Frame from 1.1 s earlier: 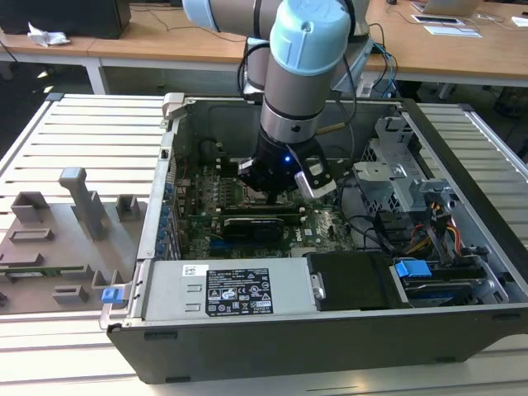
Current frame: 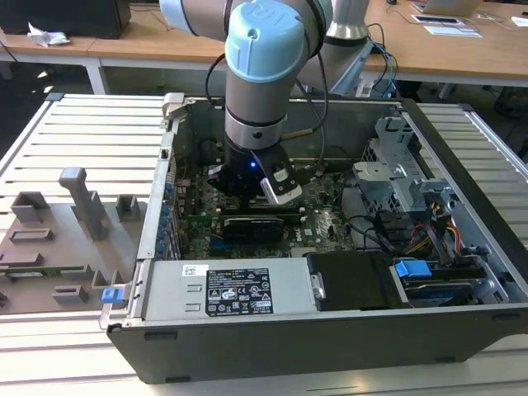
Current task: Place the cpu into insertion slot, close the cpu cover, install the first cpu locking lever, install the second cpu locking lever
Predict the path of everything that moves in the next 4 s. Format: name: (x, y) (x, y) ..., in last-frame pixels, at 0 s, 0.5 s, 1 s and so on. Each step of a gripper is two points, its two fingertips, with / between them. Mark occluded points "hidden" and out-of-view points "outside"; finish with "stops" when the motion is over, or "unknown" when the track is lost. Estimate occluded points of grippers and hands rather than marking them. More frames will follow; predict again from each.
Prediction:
gripper: (244, 207)/(244, 207) (241, 206)/(241, 206) (240, 204)/(240, 204) (240, 204)/(240, 204) (241, 196)/(240, 196) (244, 193)/(244, 193) (250, 194)/(249, 194) (257, 195)/(257, 195) (265, 190)/(264, 190)

